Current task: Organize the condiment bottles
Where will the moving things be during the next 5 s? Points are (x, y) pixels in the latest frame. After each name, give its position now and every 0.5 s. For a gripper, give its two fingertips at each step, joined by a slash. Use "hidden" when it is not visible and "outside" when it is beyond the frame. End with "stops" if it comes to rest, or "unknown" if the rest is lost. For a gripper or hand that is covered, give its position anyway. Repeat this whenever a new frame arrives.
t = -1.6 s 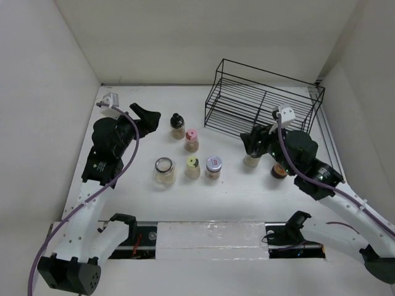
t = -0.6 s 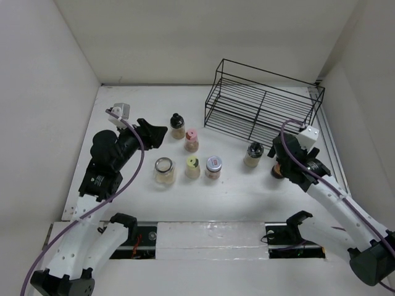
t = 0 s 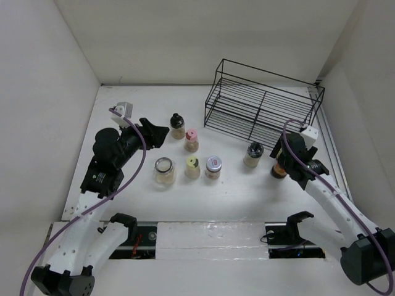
red-lidded dark sauce jar: (282, 166) (274, 139) (266, 112) (237, 68) (235, 62) (243, 51) (237, 63) (233, 74) stops
robot's right gripper: (278, 151)/(297, 159) (278, 155)/(293, 161) (281, 114)/(298, 119) (229, 48)/(245, 48) (231, 42)/(246, 44) (241, 30)/(255, 33) (232, 52)/(247, 52) (226, 62)/(240, 61) (225, 54)/(244, 52) (259, 108)/(270, 109) (251, 143)/(262, 143)

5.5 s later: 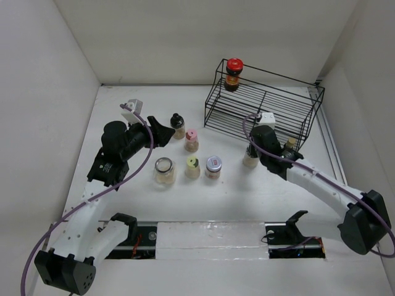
black-capped white powder bottle: (252, 155) (255, 91) (260, 61) (259, 62) (254, 75) (251, 83) stops
slim yellow oil bottle: (286, 150) (286, 150) (286, 150) (286, 150) (286, 150) (286, 150) (286, 150) (286, 150) (285, 150) (279, 147) (272, 124)
robot's right gripper: (254, 143)/(256, 143) (267, 68)/(270, 69) (263, 39)/(265, 40) (264, 42)/(267, 43) (256, 61)/(259, 61) (249, 64)/(260, 64) (284, 72)/(297, 75) (294, 132)/(304, 137) (286, 136)/(296, 141) (288, 138)/(294, 141) (277, 101)/(284, 103)

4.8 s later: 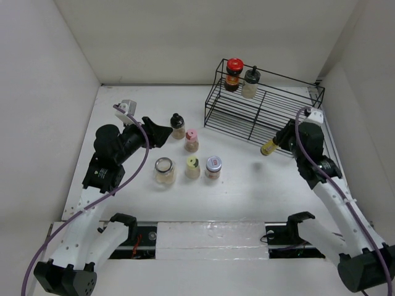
slim yellow oil bottle: (273, 144) (271, 97) (272, 67) (275, 75) (270, 84) stops
black-capped brown spice bottle: (178, 126) (178, 126) (178, 126) (178, 126) (178, 126) (178, 126) (178, 126) (178, 126) (178, 126) (176, 123) (232, 65)
robot's left gripper: (159, 126)/(171, 128) (159, 126)/(172, 128) (160, 126)/(172, 127) (160, 126)/(172, 127) (160, 126)/(172, 127) (160, 126)/(172, 127) (147, 123)/(159, 123) (132, 122)/(145, 120) (135, 122)/(148, 120) stops
robot's right gripper: (279, 132)/(285, 134) (284, 40)/(291, 41) (279, 48)/(286, 49) (279, 57)/(286, 59) (272, 69)/(279, 69) (268, 65)/(285, 67) (234, 60)/(239, 58) (175, 120)/(185, 114) (172, 117)/(180, 111) (171, 118)/(175, 115) (213, 47)/(219, 45)

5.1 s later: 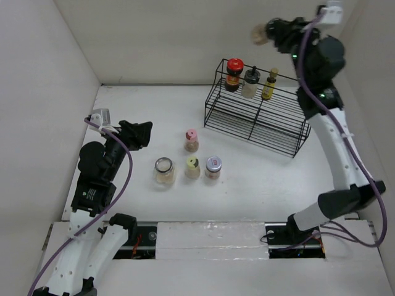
black-capped brown spice bottle: (266, 33) (305, 68) (294, 84) (284, 91) stops
yellow-capped shaker: (193, 167) (193, 167) (193, 167) (193, 167) (193, 167) (193, 167) (193, 167) (200, 148) (208, 126) (278, 67) (314, 83)
robot's left gripper: (138, 123)/(151, 121) (140, 123)/(153, 121) (140, 123)/(153, 121) (140, 123)/(153, 121) (140, 123)/(153, 121) (140, 123)/(153, 121) (129, 125)/(142, 120) (131, 125)/(144, 120) (132, 125)/(145, 121) (142, 123)/(154, 121) (155, 129)/(167, 128)
robot's right gripper: (273, 22)/(280, 22) (315, 52)/(321, 55) (302, 69)/(308, 71) (289, 77)/(295, 78) (281, 74)/(297, 77) (244, 91)/(248, 91) (184, 163)/(195, 151) (186, 169)/(199, 156) (188, 164)/(196, 157) (280, 62)/(294, 63) (315, 76)/(327, 80)

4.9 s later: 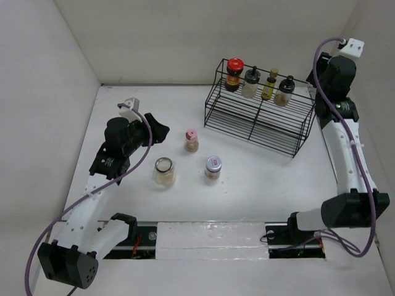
yellow-capped shaker: (315, 81) (309, 88) (307, 92) (305, 96) stops
white-lidded jar: (214, 168) (214, 168) (214, 168) (214, 168) (214, 168) (214, 168) (214, 167) (214, 165) (219, 141) (225, 106) (228, 98)
robot's right gripper: (317, 68)/(330, 72) (311, 78)/(323, 82) (305, 88)/(316, 91) (304, 83)/(321, 88) (293, 76)/(299, 77) (210, 167)/(225, 155) (207, 175)/(223, 164) (205, 168)/(217, 161) (211, 134)/(225, 128) (221, 102)/(236, 97) (225, 89)/(240, 86)

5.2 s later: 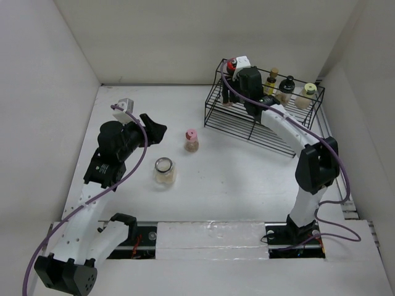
pink-capped shaker: (191, 141) (191, 141) (191, 141) (191, 141) (191, 141) (191, 141) (210, 122) (240, 100) (249, 100) stops
robot's left gripper: (152, 127)/(165, 126) (152, 127)/(165, 126) (151, 127)/(165, 126) (148, 126)/(162, 125) (146, 126)/(160, 124) (145, 126)/(159, 124) (146, 126)/(160, 124) (146, 126)/(160, 124) (146, 126)/(160, 124) (146, 126)/(160, 124) (134, 124)/(151, 120)
robot's right gripper: (223, 92)/(237, 89) (220, 90)/(237, 86) (218, 79)/(238, 73) (191, 106)/(199, 101) (176, 134)/(192, 124) (183, 136)/(197, 129) (195, 134)/(204, 130) (248, 88)/(260, 87) (244, 97)/(260, 96) (230, 99)/(252, 94) (180, 175)/(192, 158)

